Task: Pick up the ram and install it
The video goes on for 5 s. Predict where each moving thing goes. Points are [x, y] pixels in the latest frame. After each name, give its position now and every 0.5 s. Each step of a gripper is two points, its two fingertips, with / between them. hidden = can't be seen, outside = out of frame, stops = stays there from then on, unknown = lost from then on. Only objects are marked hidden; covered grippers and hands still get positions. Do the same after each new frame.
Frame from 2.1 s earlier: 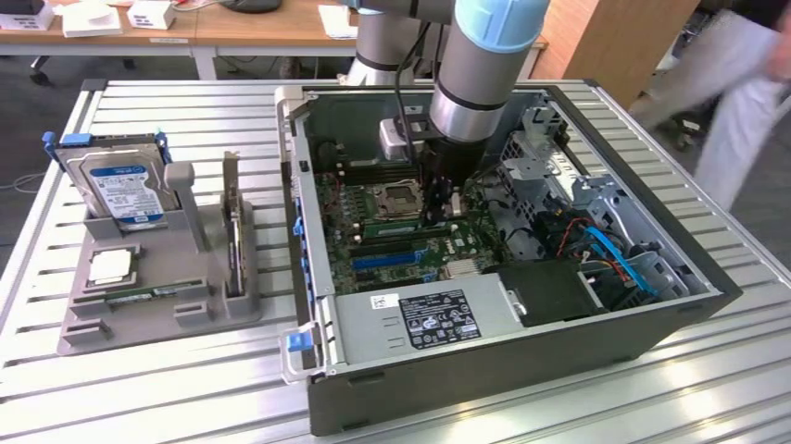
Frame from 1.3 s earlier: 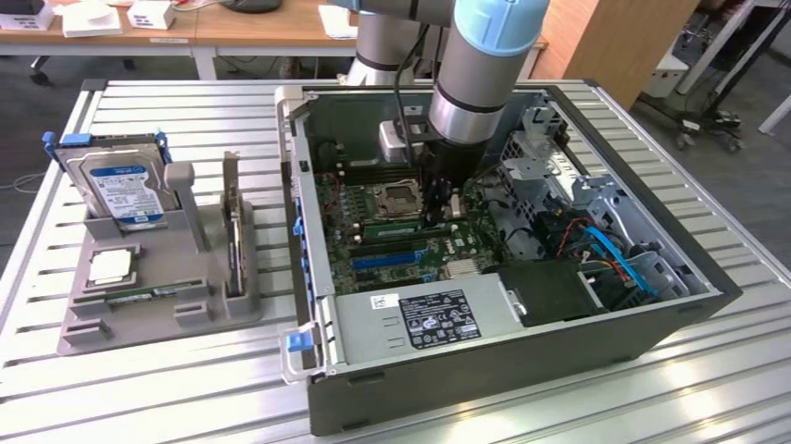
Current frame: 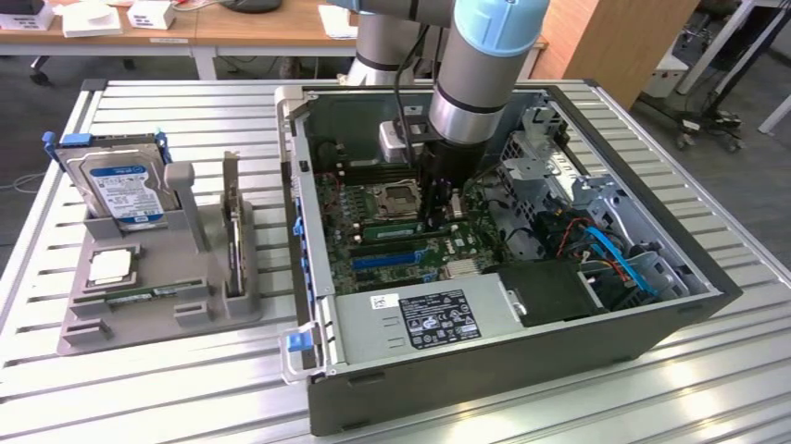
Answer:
gripper: [425, 219]/[429, 230] [425, 219]/[429, 230] [425, 218]/[429, 229] [426, 215]/[430, 226] [427, 212]/[431, 223] [428, 208]/[432, 220] [428, 206]/[433, 217] stops

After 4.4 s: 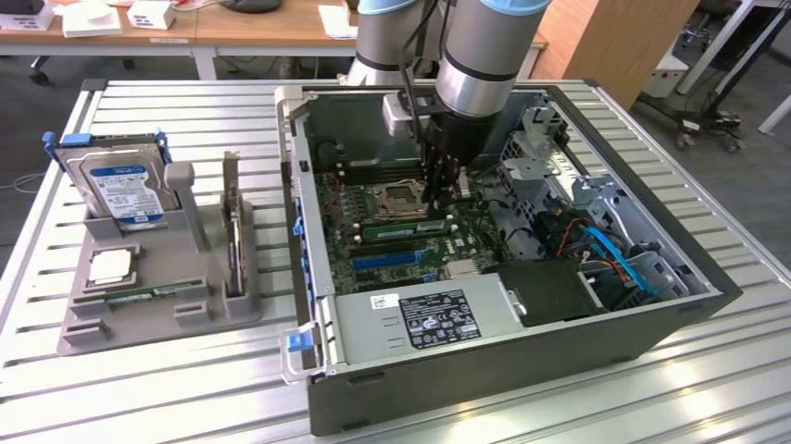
gripper: [429, 202]/[434, 214] [429, 202]/[434, 214] [430, 203]/[433, 213] [431, 208]/[431, 208] [431, 208]/[431, 208] [432, 208]/[432, 208] [436, 207]/[436, 207] [442, 207]/[442, 207] [447, 206]/[447, 206] stops

